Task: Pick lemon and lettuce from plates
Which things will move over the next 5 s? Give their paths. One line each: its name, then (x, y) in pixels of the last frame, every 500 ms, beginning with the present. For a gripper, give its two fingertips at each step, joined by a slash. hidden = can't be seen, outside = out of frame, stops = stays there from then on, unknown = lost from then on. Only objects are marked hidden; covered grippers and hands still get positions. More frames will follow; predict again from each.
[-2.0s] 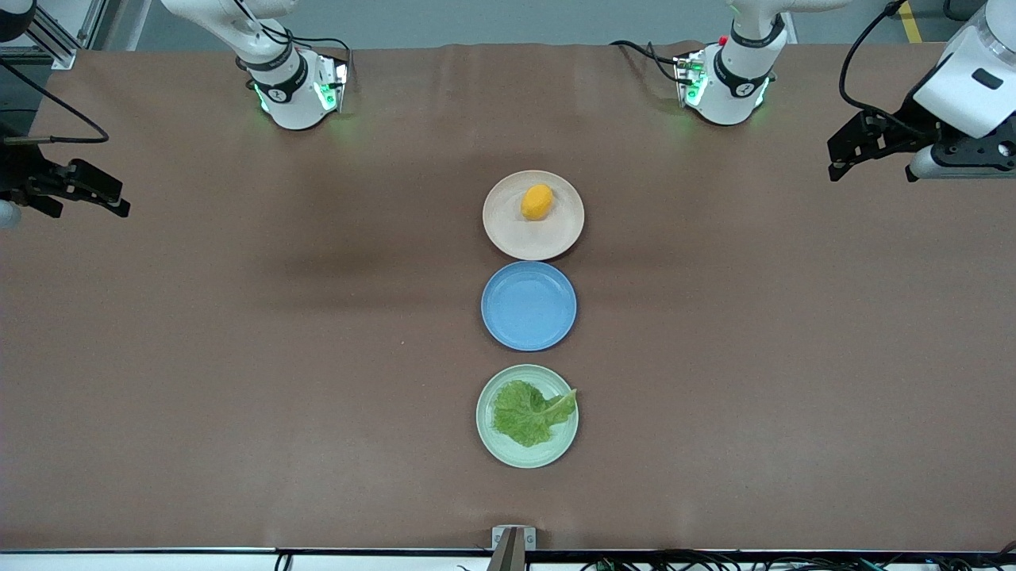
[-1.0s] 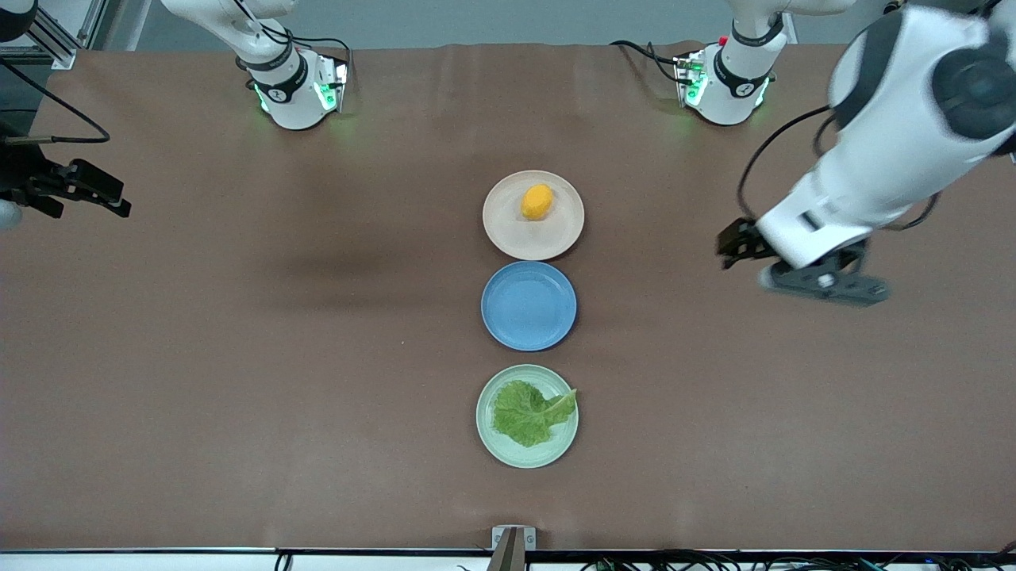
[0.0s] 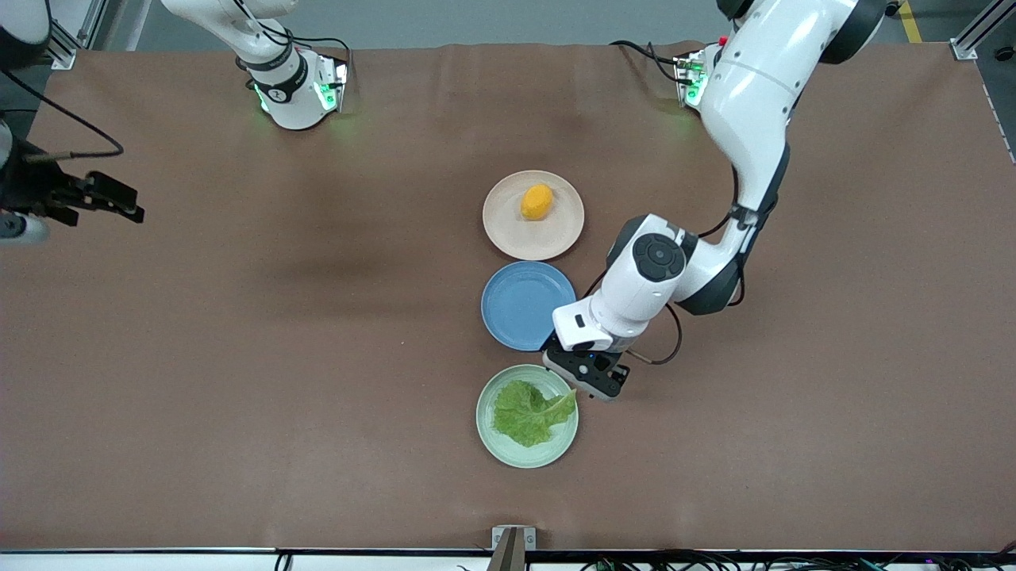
yellow lemon: (537, 201) (537, 201) (537, 201) (537, 201) (537, 201) (537, 202) (537, 203) (523, 215) (450, 253) (353, 292) (284, 319)
green lettuce leaf: (530, 412) (530, 412) (530, 413) (530, 414) (530, 415) (583, 403) (678, 381) (722, 367) (721, 360) stops
robot's left gripper: (549, 369)/(589, 394) (537, 395)/(565, 422) (538, 404)/(555, 420) (543, 411)/(546, 414) (542, 416)/(543, 418) (605, 388)/(607, 390) (701, 356)/(703, 358) (743, 354)/(745, 355) (743, 348)/(744, 349) (740, 341)/(743, 343) (730, 339)/(760, 358)
robot's right gripper: (79, 221)/(140, 218) (130, 277)/(181, 281) (246, 259)/(288, 280) (388, 230)/(424, 256) (472, 217)/(505, 239) (508, 202)/(540, 221) (519, 195)/(548, 213) (522, 207)/(542, 220) (457, 237)/(481, 250) (329, 300)/(355, 308) (265, 323)/(290, 326)

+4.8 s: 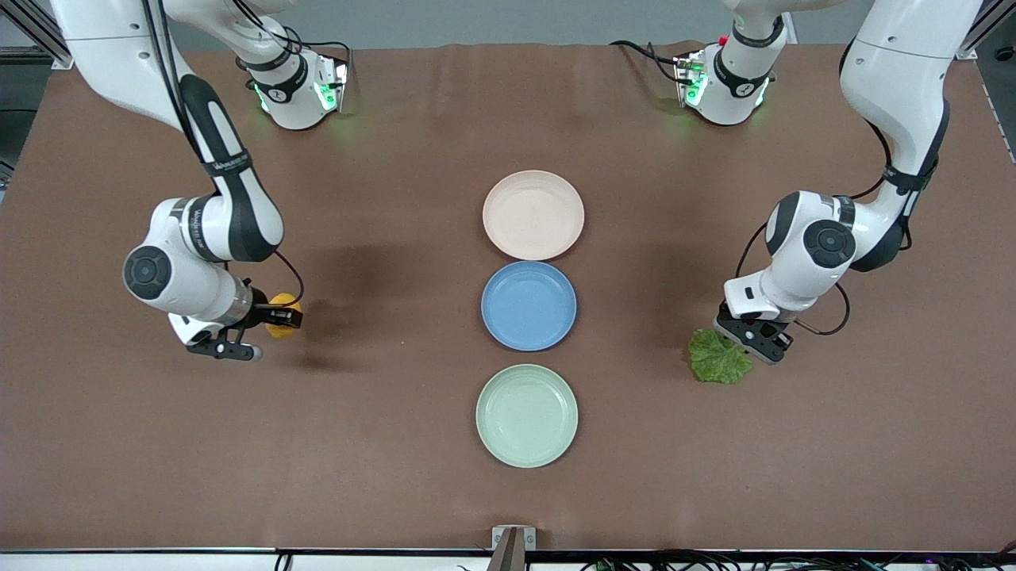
robot's left gripper: (728, 338)/(746, 350) (743, 336)/(790, 361) (775, 299)/(833, 316) (800, 261)/(863, 268) (824, 250)/(892, 254) (835, 232)/(905, 236) (841, 180)/(911, 182) (841, 156)/(909, 155) (836, 161)/(904, 161) (837, 171)/(906, 173) (852, 166)/(921, 166)
robot's right gripper: (271, 319)/(297, 322) (276, 332)/(300, 334) (271, 334)/(296, 336) (258, 335)/(298, 338) (212, 327)/(260, 327) (142, 296)/(196, 298) (102, 297)/(159, 301) (114, 290)/(172, 291) (101, 255)/(158, 257) (92, 234)/(151, 235) (82, 211)/(142, 211)

